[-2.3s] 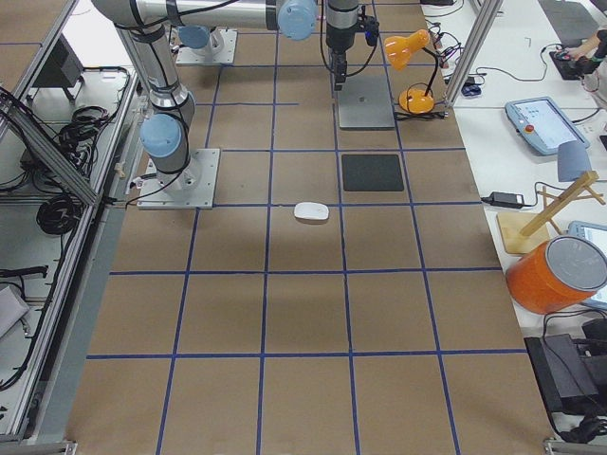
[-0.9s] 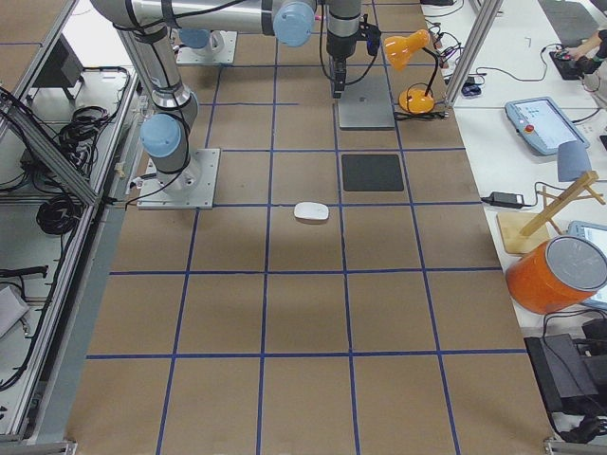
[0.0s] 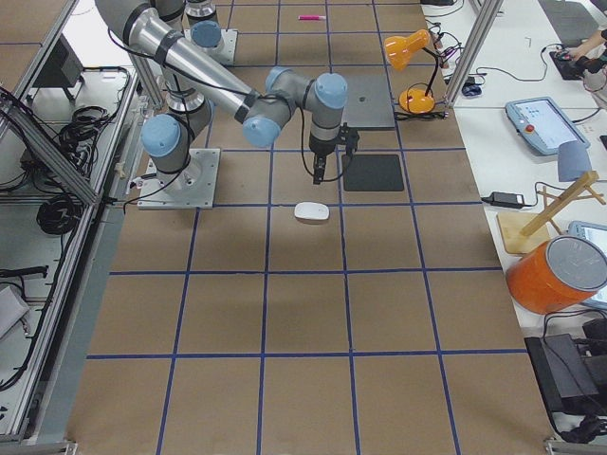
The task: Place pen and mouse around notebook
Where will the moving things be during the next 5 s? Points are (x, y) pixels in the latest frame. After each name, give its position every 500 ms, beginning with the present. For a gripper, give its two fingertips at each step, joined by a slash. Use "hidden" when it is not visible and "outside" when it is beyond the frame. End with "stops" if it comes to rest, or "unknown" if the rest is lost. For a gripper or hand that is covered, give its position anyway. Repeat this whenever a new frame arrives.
white computer mouse: (311, 211) (311, 211) (311, 211) (311, 211) (315, 209) (336, 196) (357, 183) (371, 171) (376, 162) stops
pink pen: (311, 17) (311, 17) (311, 17) (311, 17) (311, 17) (311, 17) (311, 17) (310, 16) (310, 14) (322, 8) (334, 8)
robot's left gripper: outside outside/(318, 1) outside/(315, 7) (316, 3)/(317, 13) (317, 8)/(318, 17) (316, 11)/(317, 20) (315, 14)/(316, 21) (315, 16)/(315, 21) (313, 13)/(313, 15) (325, 7)/(325, 10) (336, 7)/(336, 10)
robot's right gripper: (318, 165)/(316, 187) (317, 194)/(316, 216) (317, 197)/(316, 219) (314, 199)/(313, 220) (313, 203)/(312, 224) (321, 206)/(320, 220) (351, 181)/(353, 195) (378, 164)/(381, 177) (376, 156)/(378, 168) (375, 158)/(378, 170) (374, 161)/(377, 173)

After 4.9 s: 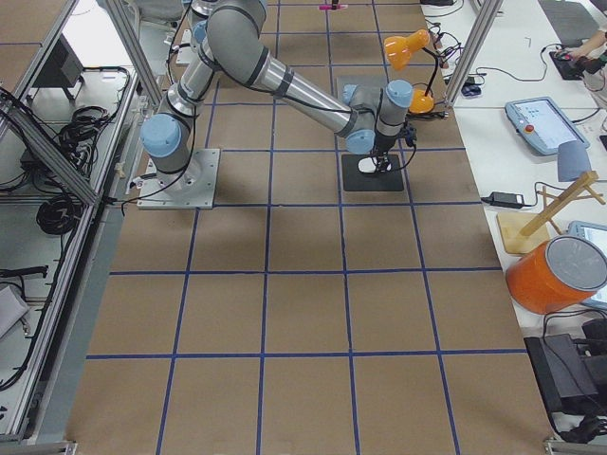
pink pen: (333, 7) (335, 14) (330, 31) (324, 49) (317, 66) (318, 77) (319, 87) (317, 93) (314, 97) (312, 101) (311, 103)
robot's left gripper: (335, 7)/(335, 9) (338, 14)/(338, 16) (335, 28)/(336, 30) (324, 50)/(327, 51) (312, 67)/(315, 68) (312, 77)/(315, 79) (318, 86)/(322, 86) (319, 94)/(323, 94) (314, 97)/(318, 97) (312, 100)/(315, 100) (309, 101)/(315, 102)
robot's right gripper: (374, 160)/(377, 172) (374, 161)/(377, 174) (378, 151)/(383, 170) (373, 112)/(376, 131) (347, 69)/(350, 89) (339, 69)/(341, 89) (338, 69)/(340, 89) (337, 74)/(340, 92) stops

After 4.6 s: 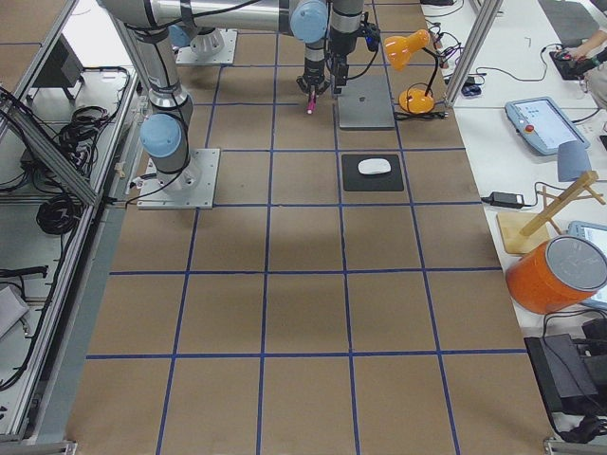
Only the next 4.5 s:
robot's left gripper: (311, 100)/(315, 101) (308, 100)/(317, 101) (309, 92)/(325, 94) (318, 72)/(333, 77) (323, 43)/(337, 52) (327, 4)/(334, 15) outside/(325, 1) outside stops

